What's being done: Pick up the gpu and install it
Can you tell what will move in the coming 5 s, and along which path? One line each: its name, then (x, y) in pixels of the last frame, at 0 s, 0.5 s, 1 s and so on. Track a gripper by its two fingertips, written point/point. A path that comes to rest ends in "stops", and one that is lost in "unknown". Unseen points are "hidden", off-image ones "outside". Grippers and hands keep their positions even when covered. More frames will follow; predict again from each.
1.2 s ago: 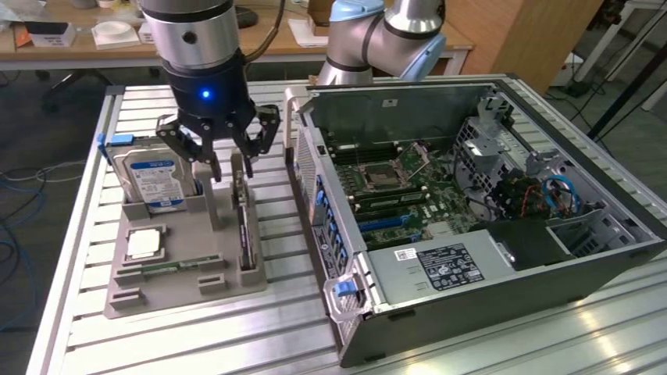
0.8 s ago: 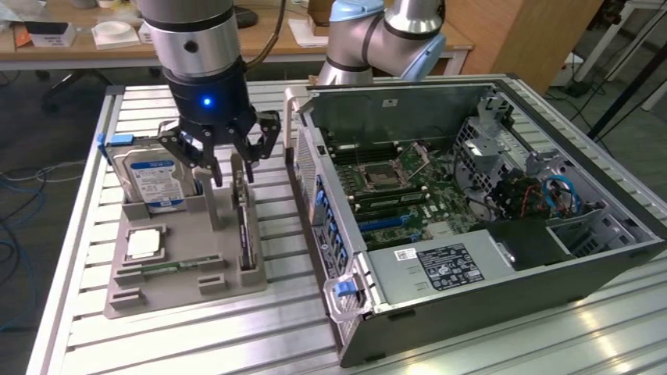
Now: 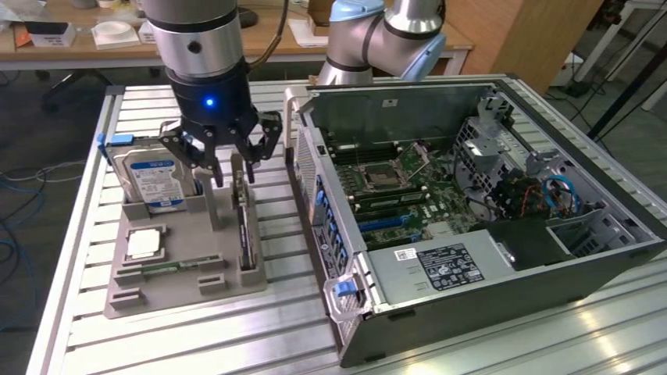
gripper: (250, 180)/(222, 183) (253, 182)/(225, 184) (254, 188)/(226, 191) (255, 194)/(227, 197) (255, 200)/(228, 203) (256, 206)/(228, 210) (255, 211)/(228, 215) (254, 216)/(228, 219) (254, 220)/(228, 224) stops

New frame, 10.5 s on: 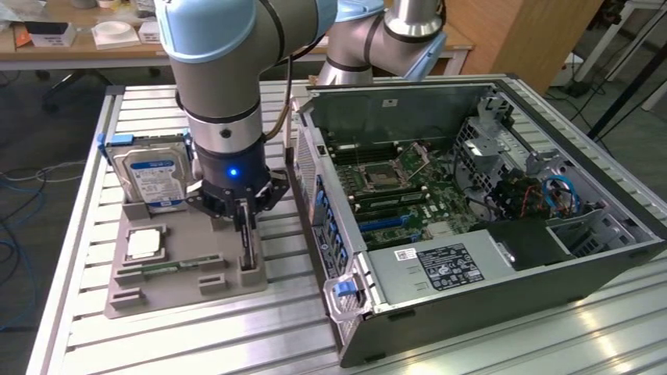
graphics card: (245, 222) (245, 222) (245, 222) (245, 222) (245, 222) (245, 222) (245, 221) (244, 214) (243, 209) stops
gripper: (253, 226)/(238, 228) (251, 226)/(240, 228) (251, 226)/(240, 228) (251, 226)/(240, 228) (251, 226)/(240, 228) (251, 226)/(240, 228) (251, 225)/(240, 227) (251, 220)/(239, 221) (250, 212)/(238, 214) stops

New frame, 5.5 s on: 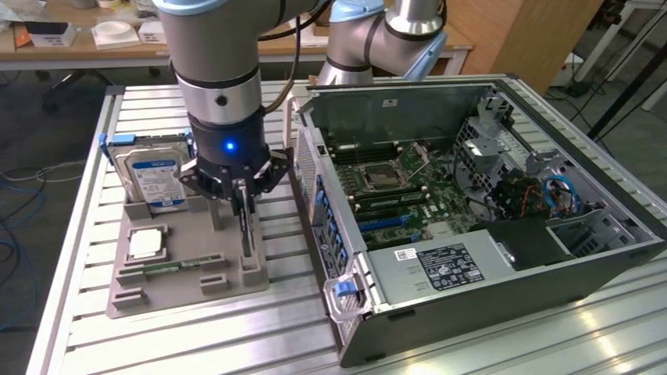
graphics card: (243, 205) (242, 197) (240, 189) (239, 181) (238, 174) (237, 166) (237, 156) (236, 147) (236, 137) stops
gripper: (250, 210)/(238, 211) (249, 202)/(237, 203) (248, 196)/(236, 197) (248, 191)/(235, 192) (248, 190)/(235, 191) (246, 171)/(233, 173) (245, 156)/(231, 157) (243, 141)/(229, 143) (243, 135)/(228, 137) (244, 135)/(229, 136) (238, 136)/(223, 137)

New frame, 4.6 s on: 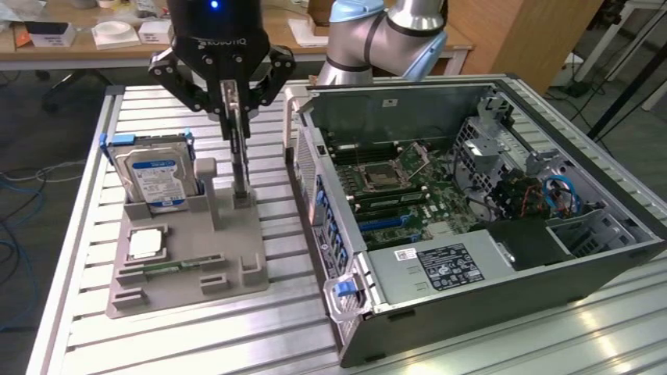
graphics card: (237, 133) (231, 134) (232, 135) (236, 135) (252, 134) (269, 132) (286, 131) (303, 129) (323, 128) (337, 126) (350, 125)
gripper: (244, 135)/(229, 136) (237, 136)/(222, 137) (237, 136)/(222, 136) (243, 135)/(229, 136) (259, 134)/(245, 135) (277, 133)/(263, 133) (291, 131)/(278, 132) (307, 130)/(294, 130) (325, 128)/(312, 129) (338, 127)/(325, 128) (352, 126)/(340, 127)

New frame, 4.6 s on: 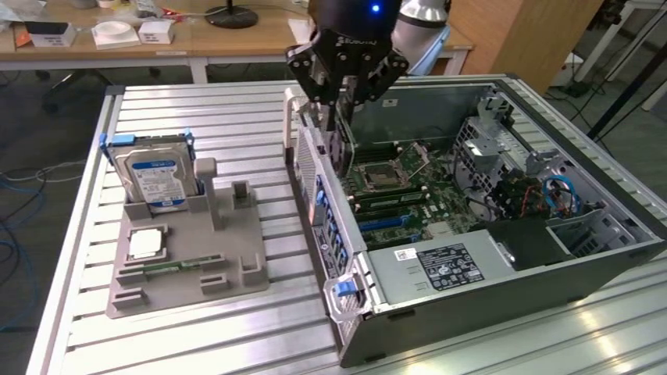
graphics card: (340, 126) (352, 125) (365, 125) (377, 124) (389, 123) (399, 122) (407, 121) (417, 120) (427, 118) (437, 117) (445, 116)
gripper: (340, 127)/(327, 128) (356, 126)/(344, 126) (371, 125)/(359, 125) (386, 124)/(375, 124) (398, 123)/(387, 123) (407, 122)/(396, 123) (416, 122)/(405, 122) (425, 121)/(414, 121) (435, 120)/(424, 121) (446, 119)/(435, 120) (455, 119)/(445, 119)

